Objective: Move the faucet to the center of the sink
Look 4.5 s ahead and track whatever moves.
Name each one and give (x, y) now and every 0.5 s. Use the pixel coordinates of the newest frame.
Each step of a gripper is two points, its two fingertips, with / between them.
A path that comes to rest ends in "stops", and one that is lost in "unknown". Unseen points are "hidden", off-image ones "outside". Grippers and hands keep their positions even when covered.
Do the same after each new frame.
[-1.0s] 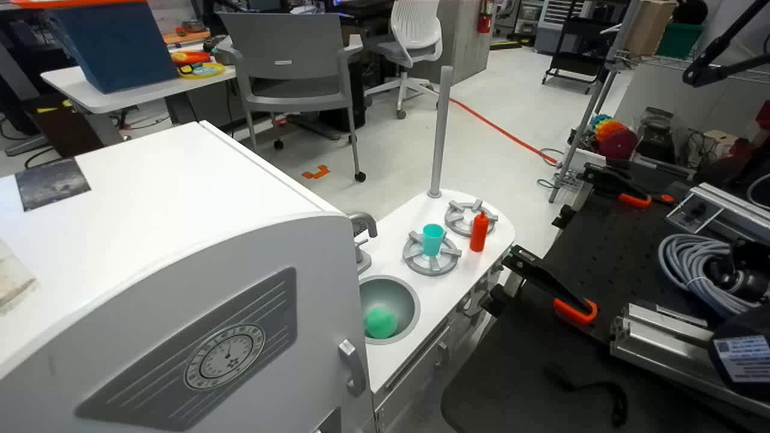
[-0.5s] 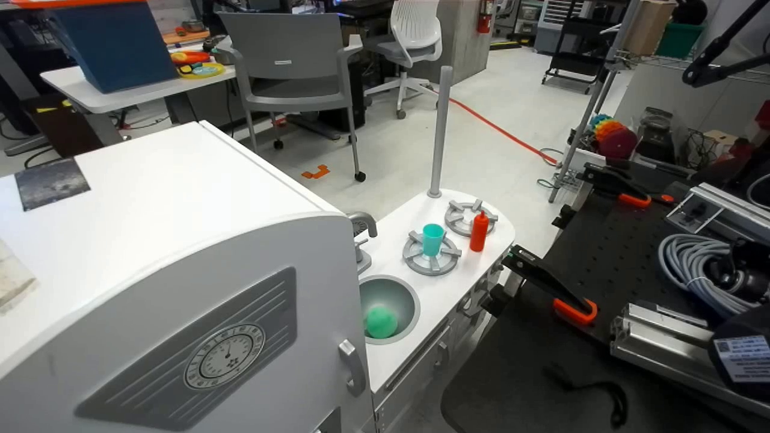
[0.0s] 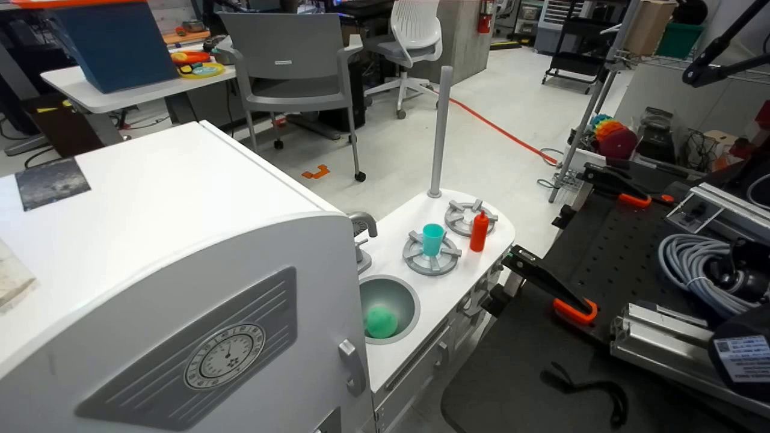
black robot gripper: outside outside outside (372, 188)/(402, 163) (358, 220)/(385, 189) (367, 250)/(388, 218) (362, 262)/(374, 236) (366, 273)/(379, 244) (373, 292)/(388, 259) (381, 310)/(398, 275)

